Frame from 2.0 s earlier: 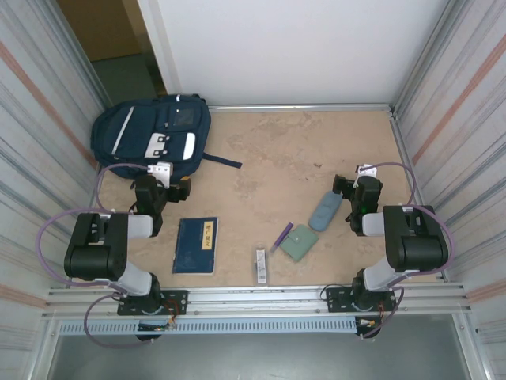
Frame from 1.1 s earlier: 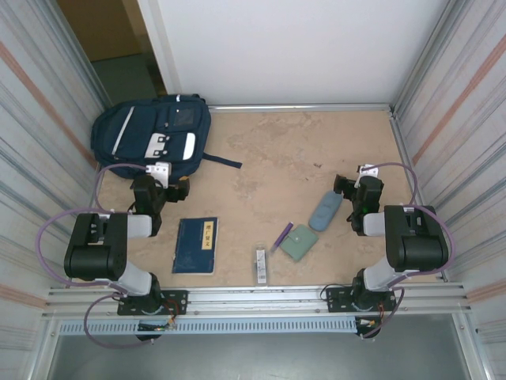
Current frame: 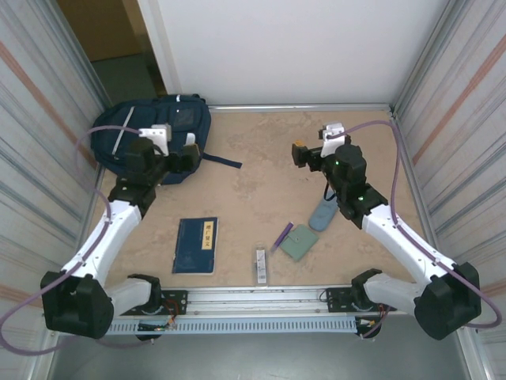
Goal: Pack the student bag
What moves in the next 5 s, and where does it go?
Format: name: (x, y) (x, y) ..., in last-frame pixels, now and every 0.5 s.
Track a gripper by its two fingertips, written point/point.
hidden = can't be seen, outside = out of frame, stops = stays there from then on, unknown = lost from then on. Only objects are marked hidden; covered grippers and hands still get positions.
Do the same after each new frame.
navy blue backpack: (152, 138) (152, 138) (154, 138) (165, 140) (203, 149) (222, 153) (239, 150) (264, 146) (267, 145) (269, 144) (268, 139)
robot's left gripper: (162, 145)/(191, 146) (183, 150)/(207, 148) (190, 157)/(213, 156) (207, 153)/(218, 153) (269, 155)/(282, 157) (200, 140)/(216, 135) (182, 179)/(198, 171) (229, 191)/(247, 188) (206, 179)/(220, 172) (219, 172)/(219, 172) (222, 145)/(222, 145)
robot's right gripper: (300, 140)/(331, 134) (271, 161)/(299, 149) (270, 174)/(299, 164) (276, 171)/(306, 164) (303, 163)/(332, 168) (252, 177)/(280, 173) (244, 186)/(269, 182) (299, 171)/(324, 178) (281, 181)/(299, 185) (274, 192)/(290, 193) (283, 190)/(295, 192)

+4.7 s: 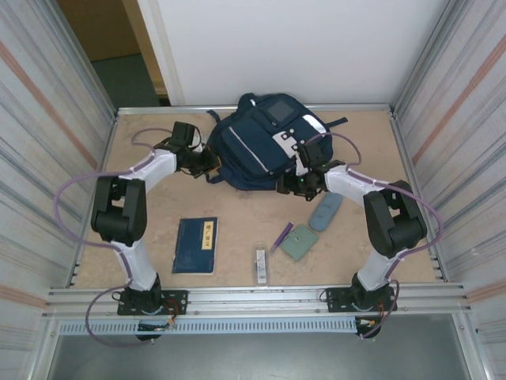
navy blue backpack: (270, 143) (267, 136) (266, 133) (264, 132) (261, 131) (260, 131) (259, 131) (257, 131) (256, 131) (253, 130) (252, 131)
robot's left gripper: (219, 164)/(219, 164) (223, 136)/(223, 136) (224, 136)/(224, 136) (224, 133)/(224, 133) (221, 130)/(221, 130) (221, 131)/(221, 131) (220, 127)/(221, 127) (221, 126)/(222, 126) (221, 123)/(221, 123) (222, 120)/(222, 120) (220, 120)/(220, 120)
robot's right gripper: (280, 189)/(295, 191) (286, 188)/(299, 191) (292, 173)/(303, 174) (291, 169)/(302, 168) (291, 169)/(291, 169) (278, 177)/(278, 177) (296, 172)/(308, 171) (287, 166)/(290, 165) (287, 171)/(297, 168) (286, 166)/(290, 164) (283, 172)/(283, 171)

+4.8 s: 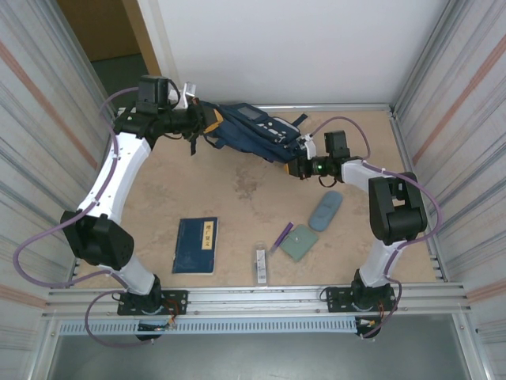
navy blue backpack: (251, 130) (254, 133) (257, 136) (266, 142) (268, 148) (268, 149) (268, 148) (266, 146) stops
robot's left gripper: (220, 119)/(220, 119) (220, 126)/(220, 125) (224, 133)/(224, 133) (230, 151)/(230, 150) (207, 171)/(215, 166) (238, 196)/(248, 196) (240, 191)/(249, 194) (245, 186)/(254, 189) (245, 182)/(248, 183) (240, 180)/(250, 185) (246, 179)/(249, 181)
robot's right gripper: (285, 167)/(286, 167) (280, 178)/(281, 178) (263, 179)/(265, 179) (247, 194)/(251, 193) (246, 192)/(257, 189) (268, 194)/(274, 181) (269, 190)/(269, 189) (267, 174)/(267, 174) stops

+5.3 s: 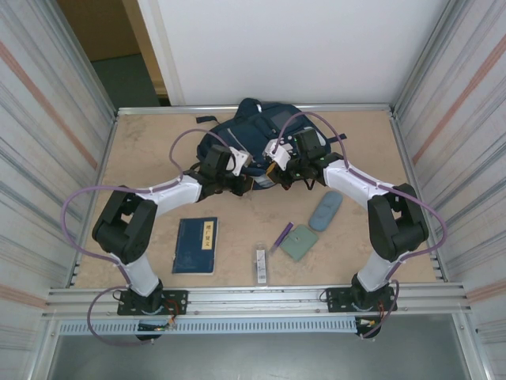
navy blue backpack: (264, 145) (264, 145) (266, 147) (280, 155) (279, 157) (279, 158) (279, 158) (279, 158) (278, 157) (274, 156) (281, 162)
robot's left gripper: (250, 180)/(252, 181) (231, 174)/(233, 175) (212, 171)/(213, 171) (244, 185)/(244, 185) (247, 181)/(247, 181) (238, 189)/(247, 193) (242, 196)/(251, 198) (247, 193)/(248, 194) (244, 189)/(244, 189) (232, 181)/(232, 181) (265, 189)/(265, 189)
robot's right gripper: (267, 173)/(267, 173) (268, 172)/(268, 172) (274, 172)/(276, 167) (244, 188)/(249, 173) (260, 195)/(266, 181) (258, 202)/(262, 187) (260, 200)/(262, 194) (259, 203)/(262, 191) (261, 188)/(261, 188) (275, 184)/(278, 177) (270, 189)/(276, 172)

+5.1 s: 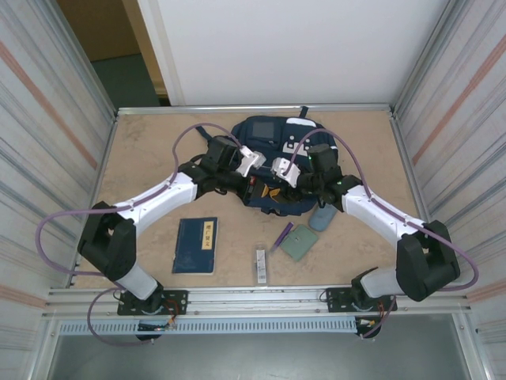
navy blue backpack: (283, 164) (265, 160) (247, 156) (248, 155) (249, 156) (249, 159) (250, 164) (250, 165) (252, 164) (251, 163) (246, 158)
robot's left gripper: (267, 189)/(267, 189) (234, 176)/(234, 176) (227, 188)/(227, 188) (258, 179)/(258, 179) (258, 181)/(258, 181) (214, 176)/(214, 176) (193, 174)/(202, 171) (241, 169)/(251, 176) (276, 173)/(285, 187) (278, 178)/(281, 182) (266, 149)/(266, 150)
robot's right gripper: (272, 191)/(277, 175) (275, 182)/(275, 182) (272, 183)/(274, 170) (268, 192)/(272, 175) (263, 188)/(265, 179) (266, 182)/(266, 181) (248, 192)/(251, 184) (273, 160)/(297, 144) (353, 160)/(378, 174) (366, 177)/(391, 194) (328, 193)/(353, 206)

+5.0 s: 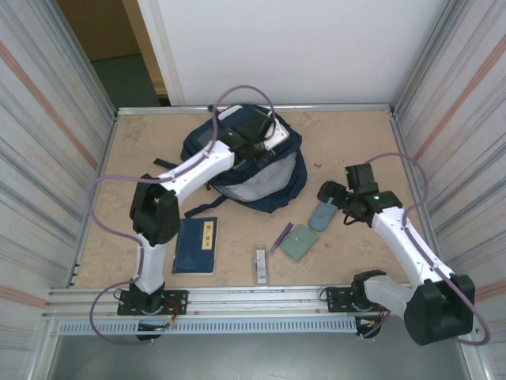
navy blue backpack: (246, 158) (239, 154) (232, 150) (223, 147) stops
blue book with yellow label: (195, 245) (195, 245) (195, 245) (195, 245) (195, 245) (205, 238) (205, 237) (205, 227) (205, 214) (206, 199) (212, 198)
robot's left gripper: (266, 148)/(266, 149) (245, 122)/(245, 122) (240, 124)/(240, 124) (208, 166)/(222, 170) (168, 241)/(186, 233) (190, 245)/(205, 235) (184, 246)/(200, 236) (200, 233)/(210, 224) (202, 223)/(204, 222) (203, 197)/(204, 195) (213, 195)/(214, 193)
robot's right gripper: (327, 194)/(352, 207) (288, 204)/(313, 209) (229, 228)/(248, 219) (216, 244)/(229, 235) (212, 243)/(220, 238) (221, 228)/(226, 227) (219, 229)/(224, 229) (218, 230)/(222, 229) (221, 230)/(230, 228) (219, 223)/(228, 200) (230, 216)/(243, 189)

